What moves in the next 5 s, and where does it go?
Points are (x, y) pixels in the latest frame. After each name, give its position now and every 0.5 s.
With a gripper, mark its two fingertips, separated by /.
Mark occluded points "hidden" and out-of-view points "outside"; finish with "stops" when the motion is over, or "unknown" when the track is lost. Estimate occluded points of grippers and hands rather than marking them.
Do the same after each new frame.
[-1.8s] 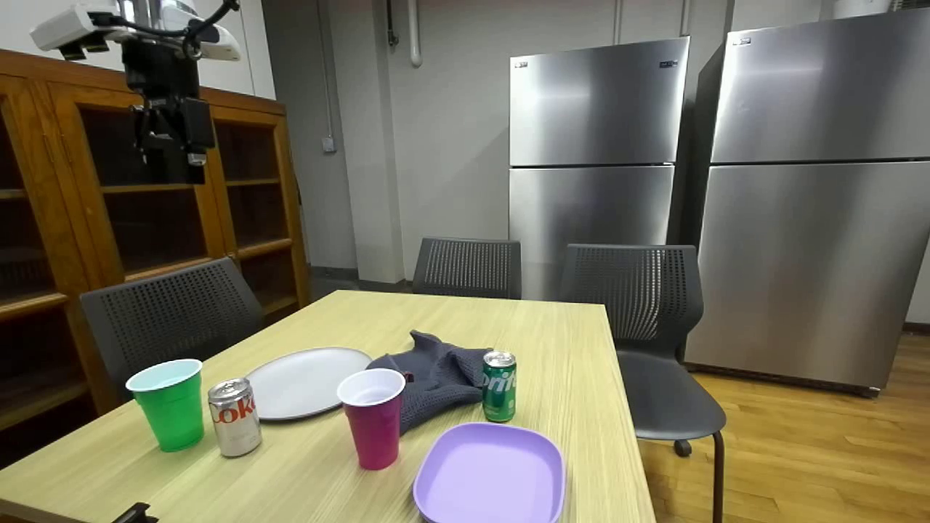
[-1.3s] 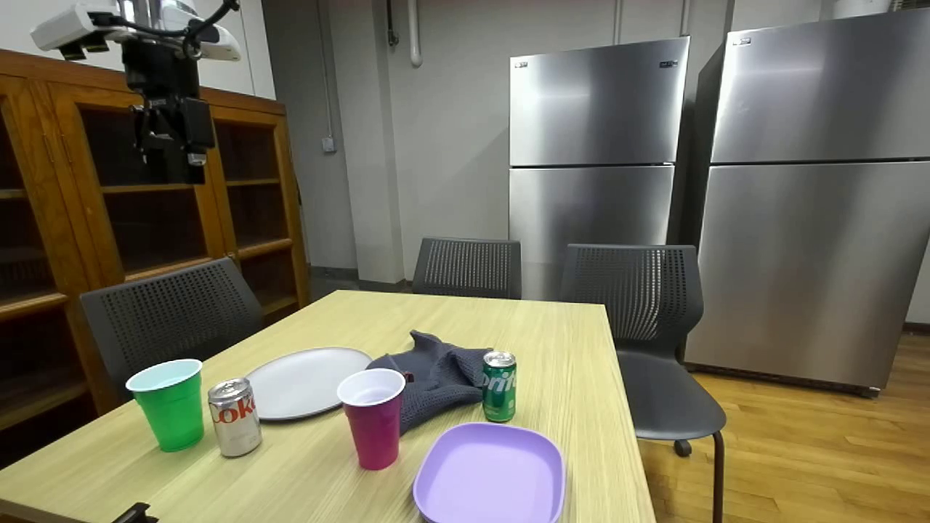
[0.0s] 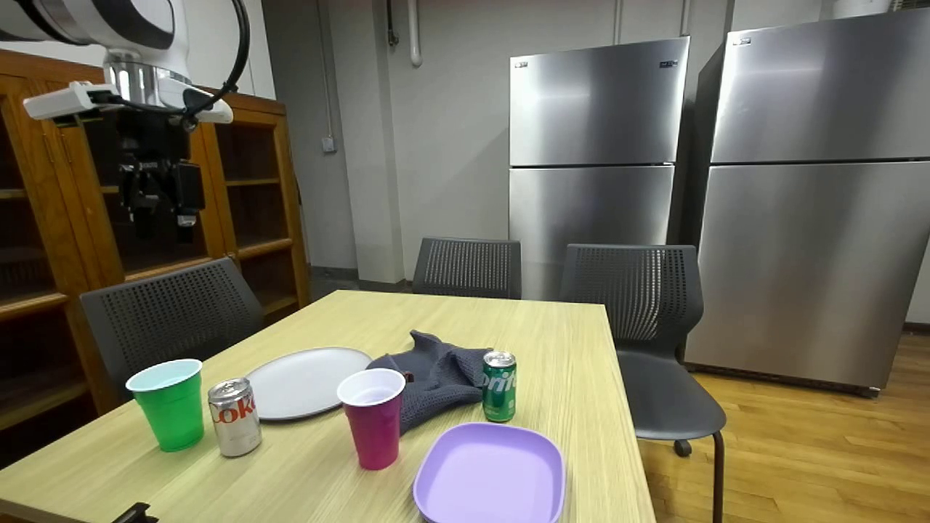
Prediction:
gripper: (188, 243)/(148, 240) (177, 271)/(139, 268) (168, 301)/(134, 297) (164, 316)/(130, 313) (164, 318)/(130, 315) (163, 319)/(130, 316) (136, 339)/(109, 333) (160, 350)/(138, 343) (186, 363)/(168, 356) (182, 378)/(166, 370) (172, 390)/(158, 381)

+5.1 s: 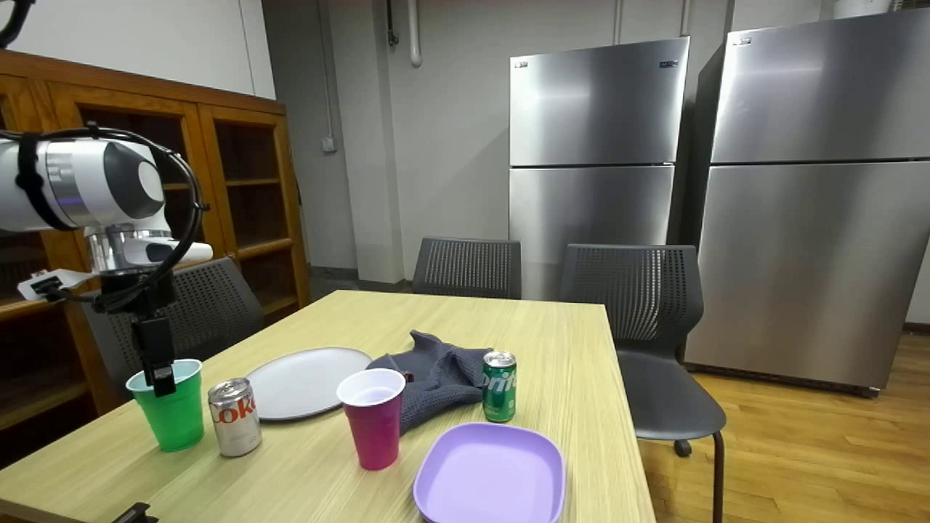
green plastic cup: (170, 405) (170, 405) (170, 405) (166, 407) (165, 406) (195, 375) (236, 344) (258, 337) (261, 343) (264, 349) (264, 353)
gripper: (170, 391)/(156, 382) (163, 400)/(152, 390) (166, 408)/(157, 397) (166, 410)/(164, 406) (167, 392)/(166, 391) (193, 365)/(192, 364) (241, 331)/(241, 330) (260, 332)/(260, 331) (264, 339)/(263, 338) (266, 343)/(265, 342) (273, 349)/(265, 336)

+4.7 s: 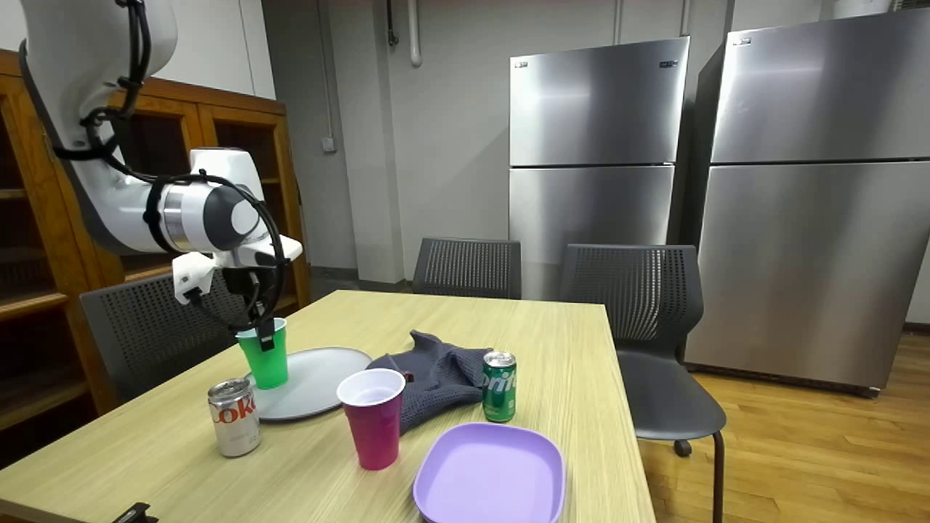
gripper: (269, 347)/(265, 341) (275, 348)/(262, 330) (280, 330)/(264, 309) (296, 305)/(276, 285) (319, 295)/(295, 275) (335, 304)/(311, 282) (350, 325)/(325, 301) (365, 350)/(338, 327) (366, 365)/(339, 343) (361, 390)/(335, 367) (365, 396)/(339, 374)

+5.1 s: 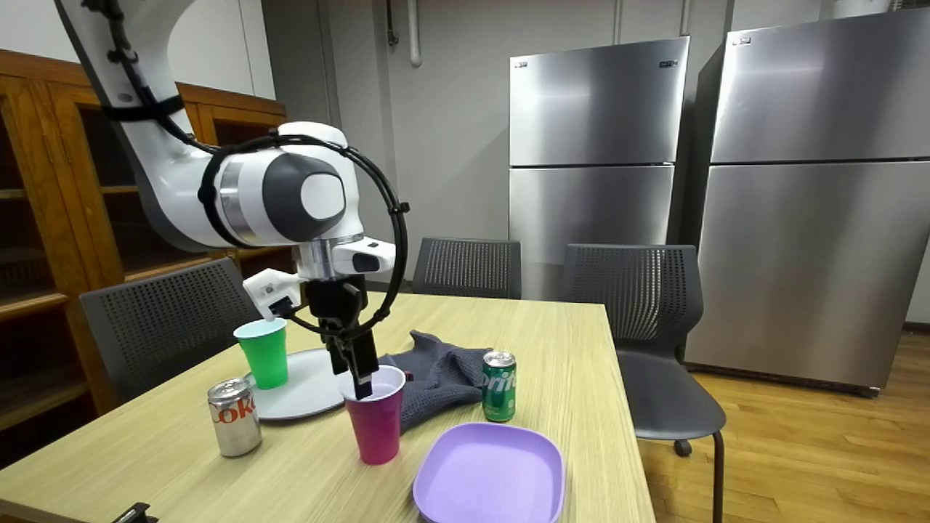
magenta plastic cup: (375, 414) (378, 409) (376, 410) (375, 412) (374, 413) (374, 411) (373, 408) (374, 374) (363, 343) (345, 340) (333, 338)
gripper: (366, 395)/(340, 373) (369, 388)/(343, 367) (373, 380)/(348, 360) (374, 385)/(348, 366) (369, 391)/(353, 379) (365, 387)/(364, 386) (363, 383)/(362, 382) (365, 349)/(364, 348) (352, 321)/(350, 321) (332, 316)/(331, 316) (325, 321)/(323, 321)

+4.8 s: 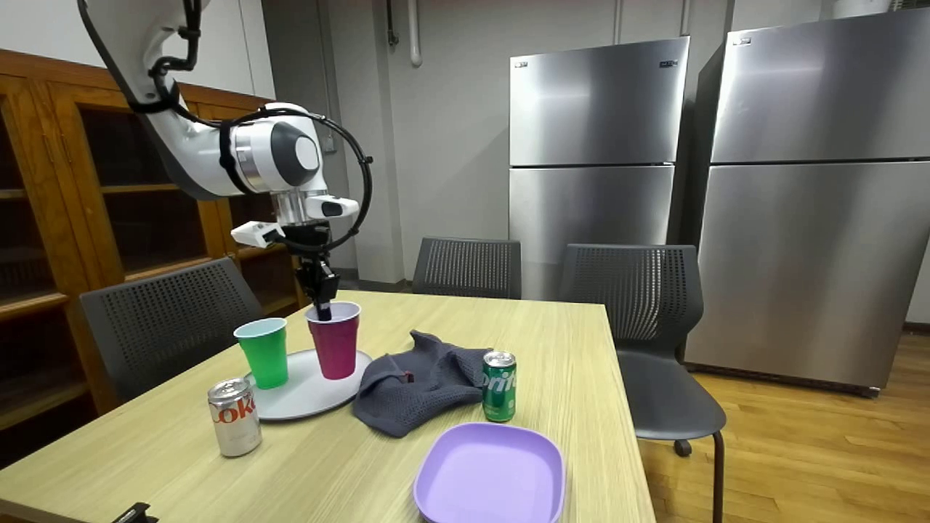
magenta plastic cup: (334, 338) (331, 338) (328, 340) (328, 346) (327, 354) stops
gripper: (326, 320)/(325, 320) (324, 321)/(323, 321) (323, 322)/(323, 321) (324, 328)/(323, 327) (323, 334)/(322, 333) (325, 333)/(319, 330) (331, 313)/(316, 306) (334, 287)/(316, 280) (333, 286)/(314, 279) (333, 261)/(310, 253) (324, 246)/(295, 238)

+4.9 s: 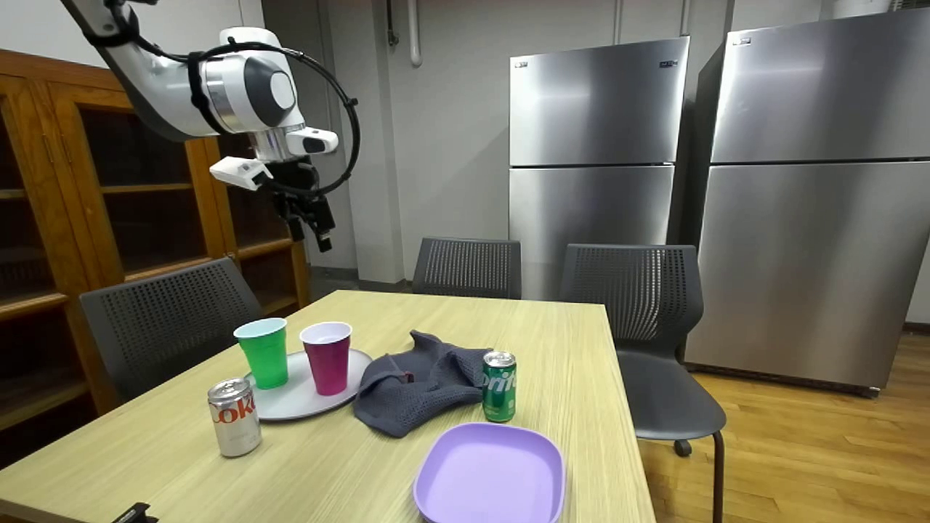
gripper: (327, 249)/(300, 240) (301, 241)/(268, 233) (270, 240)/(233, 233) (257, 262)/(215, 256) (251, 293)/(205, 286) (258, 320)/(211, 317) (265, 339)/(222, 339) (265, 342)/(222, 341) (255, 358)/(207, 356) (253, 370)/(198, 371) (254, 371)/(196, 375)

